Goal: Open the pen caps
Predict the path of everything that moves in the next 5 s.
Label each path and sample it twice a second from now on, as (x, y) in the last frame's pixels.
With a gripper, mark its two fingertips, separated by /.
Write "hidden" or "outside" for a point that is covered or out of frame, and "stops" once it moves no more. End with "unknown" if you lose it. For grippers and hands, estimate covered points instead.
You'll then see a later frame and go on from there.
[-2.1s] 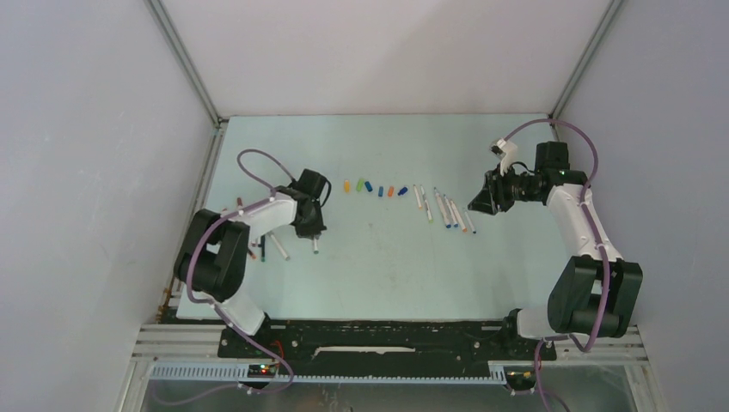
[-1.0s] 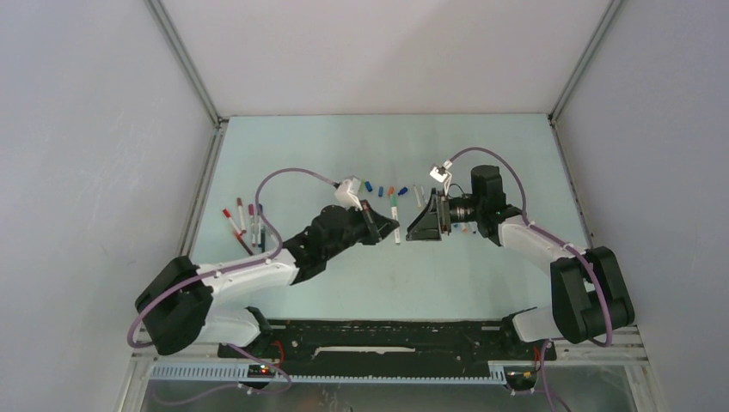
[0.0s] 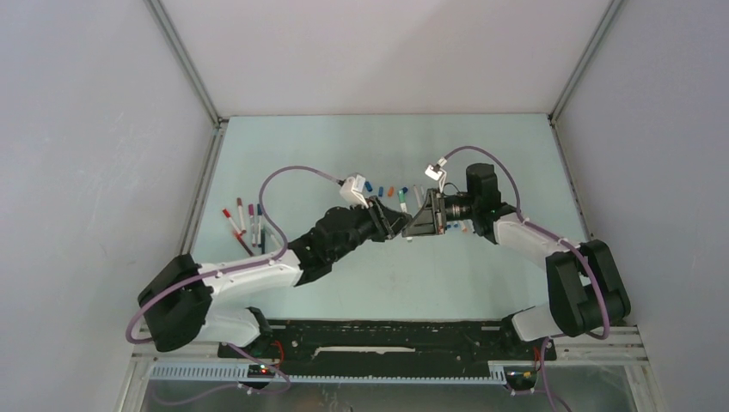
white marker with green tip: (406, 216) (406, 221) (407, 227) (405, 229) (399, 228) (413, 232) (463, 201) (466, 207) (467, 215) (476, 213) (488, 209)
robot's left gripper: (403, 216)/(411, 216) (388, 199)/(404, 201) (400, 208)/(410, 210) (406, 207)/(408, 208) (393, 193)/(393, 193) (315, 118)/(315, 118) (327, 189)/(327, 189) (331, 210)/(331, 210) (335, 233)/(335, 233) (340, 225)/(340, 225) (341, 230)/(341, 230)
robot's right gripper: (402, 232)/(402, 232) (407, 241)/(407, 241) (407, 245)/(407, 245) (407, 246)/(407, 245) (396, 239)/(396, 238) (403, 253)/(403, 253) (466, 213)/(466, 212) (485, 219)/(485, 219) (461, 224)/(461, 224) (475, 221)/(476, 221) (491, 218)/(492, 218)

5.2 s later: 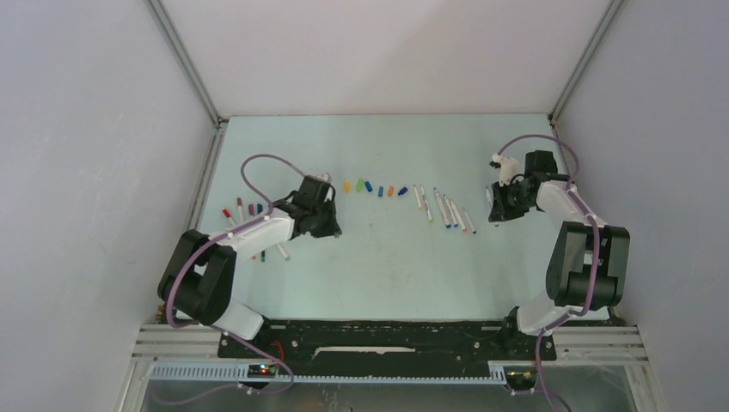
white marker with green tip: (492, 207) (465, 178) (433, 224) (415, 281) (405, 279) (394, 282) stops
robot's left gripper: (339, 232)/(339, 232) (332, 220)/(332, 220) (333, 221)/(333, 221) (332, 242)/(332, 242) (334, 239)/(334, 239) (334, 236)/(335, 235) (332, 235)/(336, 233) (322, 233)/(335, 227) (272, 237)/(298, 220) (273, 249)/(286, 240) (276, 244)/(283, 240)
robot's right gripper: (493, 218)/(493, 218) (471, 169)/(471, 169) (428, 234)/(428, 234) (425, 291)/(425, 291) (411, 283)/(411, 282) (400, 290)/(402, 288) (398, 290)/(402, 285) (401, 283)/(404, 274) (424, 257)/(425, 244) (427, 252)/(429, 240) (426, 252)/(428, 240)

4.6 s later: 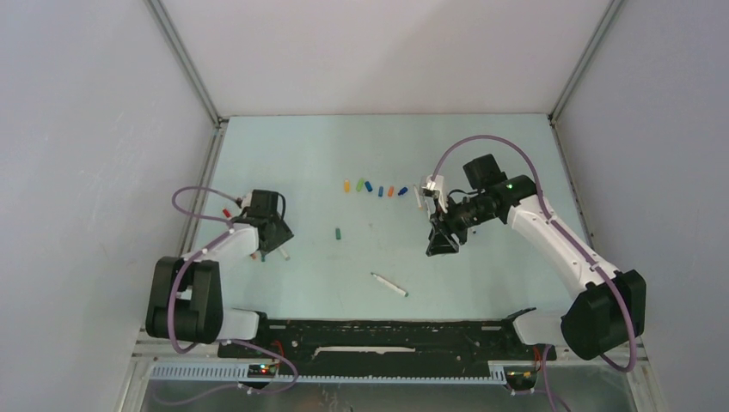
white marker with grey tip: (278, 244) (291, 232) (305, 221) (323, 210) (372, 202) (402, 200) (414, 203) (417, 211) (417, 223) stops
grey marker cap: hidden hidden hidden (316, 191) (366, 178) (398, 173) (411, 176) (413, 187) (410, 205) hidden hidden
robot's left gripper: (274, 247)/(286, 238) (277, 244)/(282, 242) (282, 233)/(282, 233) (323, 210)/(323, 210) (380, 213)/(380, 213) (406, 207)/(406, 207) (419, 210)/(419, 210) (403, 204)/(423, 211) (397, 196)/(412, 203) (413, 206)/(419, 208) (419, 205)/(420, 205)
robot's right gripper: (427, 252)/(429, 240) (426, 252)/(428, 240) (425, 253)/(426, 241) (422, 234)/(429, 208) (415, 244)/(419, 226) (412, 233)/(416, 220) (411, 228)/(413, 223) (413, 230)/(414, 229) (415, 242)/(415, 242) stops

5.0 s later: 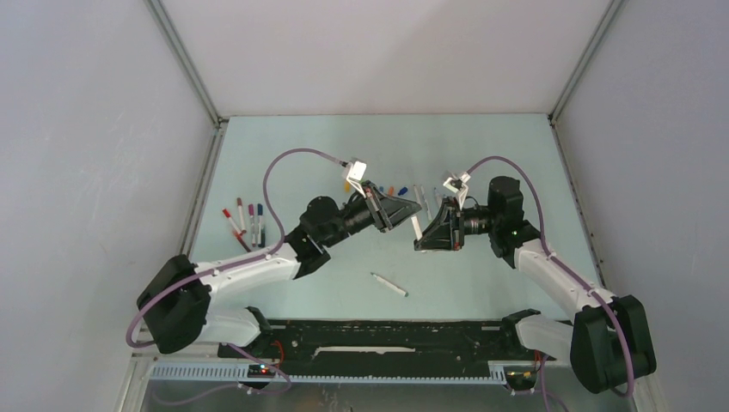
white marker with grey tip: (416, 224) (406, 225) (406, 236) (401, 260) (400, 269) (400, 273) stops
robot's left gripper: (419, 205)/(420, 205) (384, 145)/(384, 145) (337, 141)/(337, 141) (334, 203)/(334, 203) (337, 214)/(338, 214) (343, 220)/(344, 220) (354, 230)/(354, 230) (349, 231)/(350, 230) (346, 235)/(349, 235) (343, 234)/(350, 234) (304, 217)/(326, 215)
robot's right gripper: (414, 244)/(414, 244) (404, 239)/(404, 239) (409, 246)/(409, 245) (410, 269)/(410, 269) (411, 281)/(411, 280) (411, 283)/(413, 278) (413, 271)/(417, 260) (420, 255)/(423, 246) stops

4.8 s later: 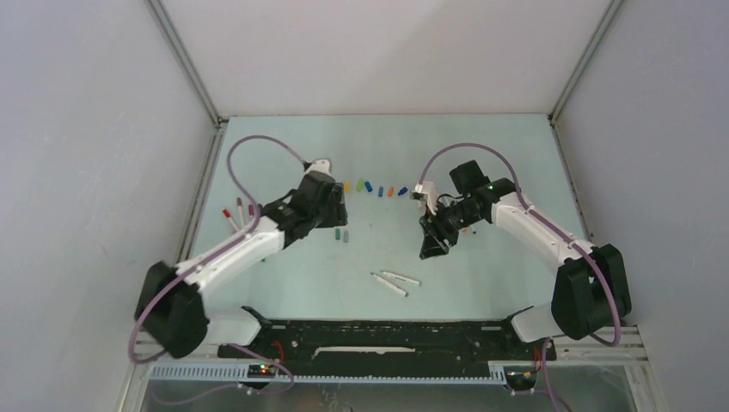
thin dark green pen with clear cap: (263, 241) (263, 241) (263, 241) (263, 241) (264, 241) (267, 241) (272, 240) (276, 239) (284, 234) (322, 210) (388, 209)
robot's left gripper: (327, 215)/(345, 214) (268, 236)/(289, 227) (260, 241)/(278, 229) (260, 247)/(273, 237) (259, 249)/(270, 240) (265, 244)/(271, 239) (274, 246)/(281, 242) (277, 246)/(278, 246) (284, 240)/(284, 240) (326, 217)/(326, 217) (391, 220)/(391, 220)
robot's right gripper: (420, 256)/(424, 246) (421, 255)/(424, 245) (421, 255)/(424, 245) (421, 255)/(424, 245) (421, 255)/(424, 244) (421, 255)/(424, 244) (421, 255)/(424, 244) (422, 254)/(424, 243) (422, 254)/(424, 243) (418, 255)/(419, 244) (428, 235)/(430, 223)

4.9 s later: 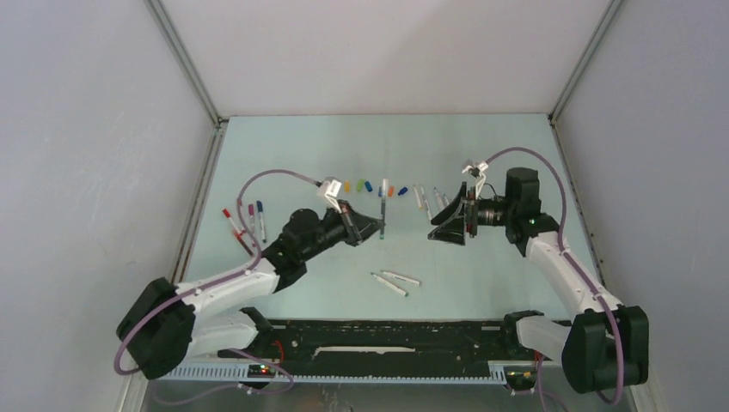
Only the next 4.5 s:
thin dark green pen with clear cap: (384, 209) (419, 203) (431, 203) (434, 207) (434, 207) (431, 210) (430, 219) (428, 227) stops
robot's left gripper: (383, 222)/(383, 222) (420, 216)/(420, 216) (431, 216)/(431, 216) (433, 221)/(433, 221) (433, 220)/(433, 220) (427, 219)/(433, 223) (392, 205)/(411, 219) (407, 215)/(423, 223) (422, 207)/(430, 211) (428, 212)/(429, 213)
robot's right gripper: (428, 235)/(430, 222) (428, 217)/(431, 208) (429, 210)/(431, 206) (428, 209)/(429, 207) (425, 211)/(426, 210) (425, 214)/(425, 214) (421, 233)/(421, 233) stops

